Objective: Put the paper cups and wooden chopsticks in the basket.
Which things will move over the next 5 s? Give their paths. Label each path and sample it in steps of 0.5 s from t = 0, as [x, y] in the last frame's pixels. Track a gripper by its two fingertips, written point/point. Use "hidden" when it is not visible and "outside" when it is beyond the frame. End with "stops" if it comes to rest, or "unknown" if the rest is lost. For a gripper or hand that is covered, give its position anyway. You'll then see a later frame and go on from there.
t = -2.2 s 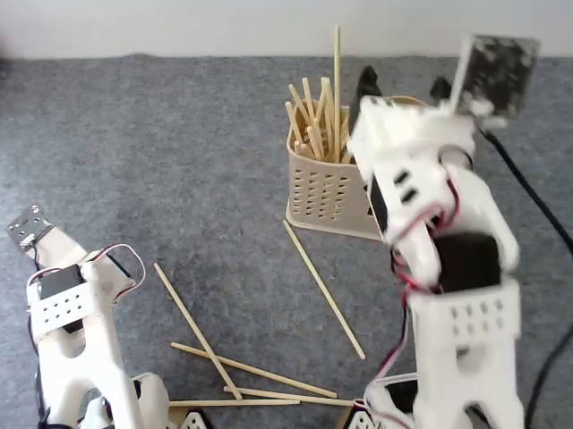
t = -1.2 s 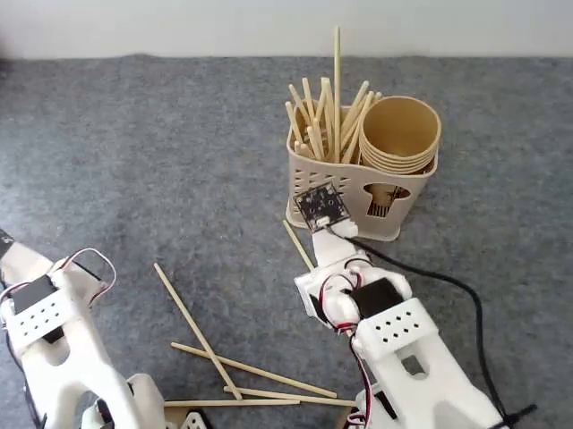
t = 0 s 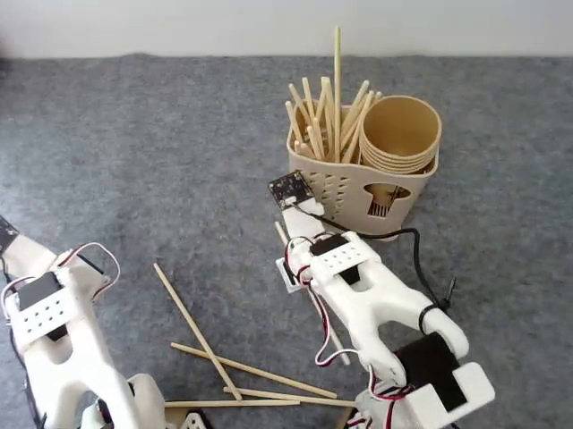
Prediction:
wooden chopstick: [312, 293] [290, 209] [277, 135] [306, 101] [319, 109] [321, 142] [321, 156] stops
wooden chopstick: [254, 370] [254, 370] [254, 370] [254, 370] [254, 370] [254, 370] [254, 370] [254, 370] [254, 370] [254, 370] [240, 398]
left gripper: [79, 293]/[90, 285] [79, 293]/[90, 285] [79, 293]/[90, 285] [79, 293]/[90, 285] [79, 293]/[90, 285] [79, 293]/[90, 285] [75, 297]/[86, 289] [54, 318]/[63, 309] stops
right gripper: [309, 293]/[317, 290] [285, 208]/[295, 203] [271, 132]/[283, 127] [299, 97]/[312, 93] [307, 135]/[326, 128] [296, 233]/[321, 219] [267, 354]/[282, 333] [252, 393]/[261, 368] [248, 398]/[256, 373] [244, 404]/[251, 378] [235, 400]/[240, 389]

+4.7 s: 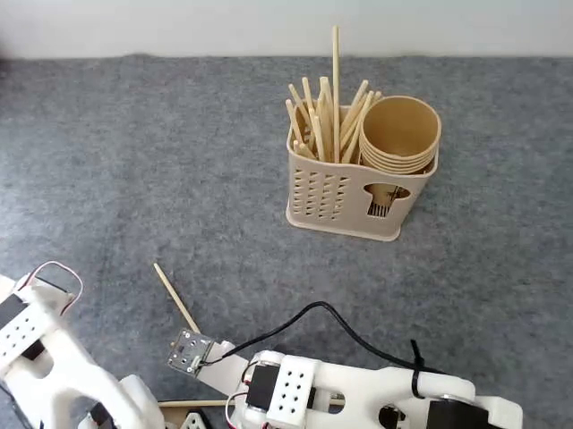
wooden chopstick: [321, 156] [321, 156] [321, 156] [321, 156] [321, 156] [321, 156] [322, 153] [326, 172] [328, 186] stops
wooden chopstick: [198, 331] [197, 331] [221, 313] [255, 290] [244, 210] [314, 117] [331, 95] [315, 125] hidden hidden hidden
wooden chopstick: [254, 370] [243, 389] [248, 375] stops
wooden chopstick: [216, 403] [192, 400] [151, 393] [141, 384] stops
beige plastic basket: [360, 174] [360, 174] [360, 174] [360, 174] [360, 174] [360, 174] [363, 173] [369, 181] [372, 188] stops
stack of brown paper cups: [398, 145] [398, 145] [398, 145] [398, 145] [398, 145] [398, 145] [402, 142] [409, 146] [412, 150] stops
left gripper: [52, 320]/[61, 310] [52, 320]/[61, 310] [52, 320]/[61, 310] [52, 320]/[61, 310] [52, 320]/[61, 310] [52, 320]/[61, 310] [52, 320]/[61, 310] [52, 320]/[61, 310] [52, 320]/[61, 310] [52, 320]/[61, 310] [76, 299]/[87, 291]
right gripper: [242, 407]/[249, 380] [237, 395]/[242, 386] [256, 360]/[262, 354] [281, 319]/[287, 313] [269, 255]/[280, 249] [316, 160]/[328, 157] [330, 130]/[353, 126] [326, 146]/[367, 139] [330, 165]/[362, 158] [347, 207]/[367, 201] [382, 237]/[401, 234]

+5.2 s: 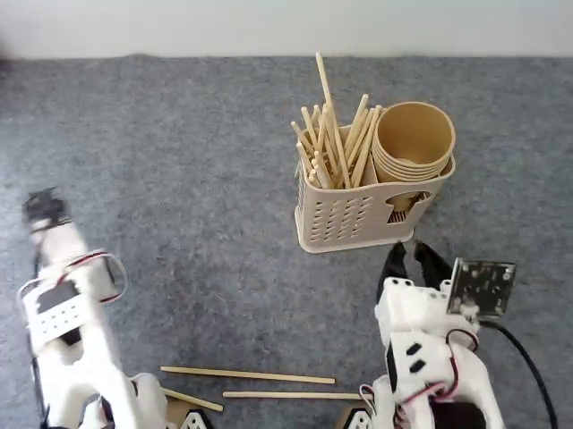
wooden chopstick: [328, 186] [328, 186] [328, 186] [328, 186] [330, 186] [335, 186] [339, 187] [339, 187] [339, 187] [339, 187] hidden
wooden chopstick: hidden hidden hidden hidden hidden hidden hidden [261, 112] [258, 94] [299, 118] [348, 140]
left gripper: [91, 284]/[104, 279] [176, 222]/[190, 223] [232, 194]/[248, 199] [262, 186]/[280, 192] [277, 177]/[294, 184] [286, 173]/[297, 178] [287, 163]/[294, 166] [260, 127]/[267, 130] [254, 94]/[262, 96] [297, 110]/[307, 114] [339, 143]/[347, 148]
right gripper: [399, 241]/[418, 241] [412, 263]/[429, 269] [414, 264]/[431, 271] [418, 265]/[433, 273] [418, 266]/[433, 274] [417, 266]/[433, 274] [416, 266]/[432, 274] [413, 266]/[428, 273] stops

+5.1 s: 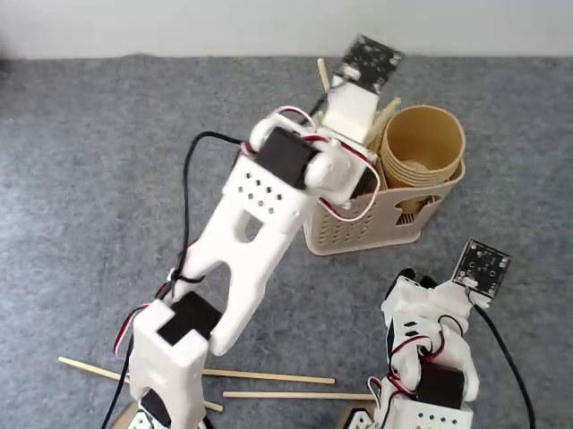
wooden chopstick: [358, 144] [362, 158] hidden [357, 192] hidden [357, 192] hidden hidden hidden hidden [346, 196]
left gripper: [347, 150]/[355, 156] [338, 146]/[406, 179] [334, 151]/[412, 181] [360, 204]/[402, 225] [350, 189]/[361, 198] [343, 182]/[353, 190] [340, 181]/[355, 189] [324, 161]/[349, 169] [308, 178]/[334, 188] [291, 254]/[307, 268] [273, 329]/[280, 348]

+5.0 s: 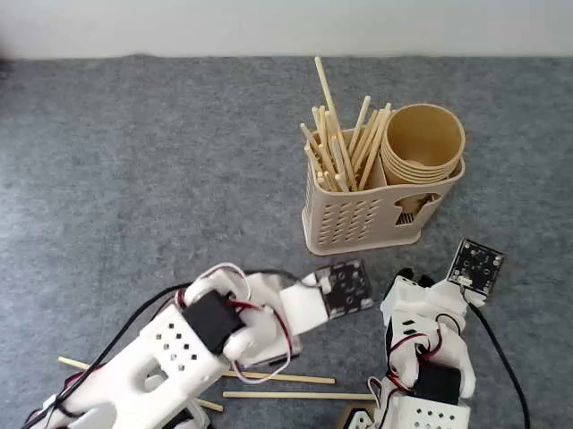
wooden chopstick: [248, 375] [248, 375] hidden hidden [248, 375] [248, 374] [247, 370] [245, 365] [247, 364] stops
wooden chopstick: [303, 396] [303, 396] [303, 396] [303, 396] [303, 396] [302, 379] hidden hidden hidden [313, 328] [315, 329]
left gripper: [273, 329]/[280, 348] [273, 369]/[278, 402] [273, 374]/[278, 409] [273, 374]/[278, 409] [274, 373]/[279, 407] [275, 369]/[279, 388] [275, 361]/[278, 370] [275, 349]/[278, 358] [274, 341]/[278, 351] [272, 334]/[278, 347] [273, 335]/[279, 347]
right gripper: [408, 268]/[424, 275] [408, 268]/[424, 275] [408, 268]/[424, 275] [408, 268]/[424, 275] [408, 268]/[424, 275] [409, 268]/[425, 275] [412, 266]/[427, 272] [415, 262]/[430, 269] [406, 257]/[421, 263] [389, 251]/[405, 255] [405, 245]/[420, 249]

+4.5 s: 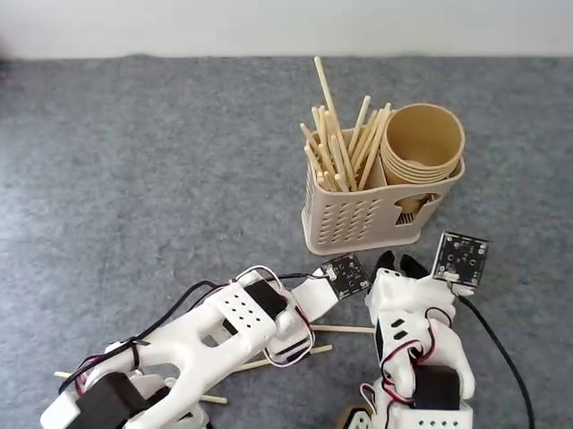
wooden chopstick: [251, 366] [251, 366] [251, 366] [259, 354] [279, 326] [286, 266] [275, 160] [264, 53] [333, 67] [352, 131] [352, 159]
wooden chopstick: [313, 328] [315, 329] [317, 331] [318, 324] [320, 303] [314, 255] [298, 164] [282, 74] [340, 69] [360, 110] [359, 154]
left gripper: [272, 334]/[278, 347] [273, 335]/[279, 347] [274, 335]/[280, 348] [278, 328]/[283, 341] [284, 311]/[289, 321] [283, 258]/[290, 264] [269, 152]/[284, 152] [254, 45]/[277, 39] [327, 58]/[344, 60] [330, 99]/[358, 108] [266, 121]/[315, 132]
right gripper: [389, 251]/[405, 255] [405, 245]/[420, 249] [421, 238]/[436, 242] [439, 236]/[453, 242] [460, 242]/[474, 251] [466, 247]/[480, 256] [449, 250]/[463, 258] [432, 252]/[446, 261] [429, 253]/[442, 261] stops

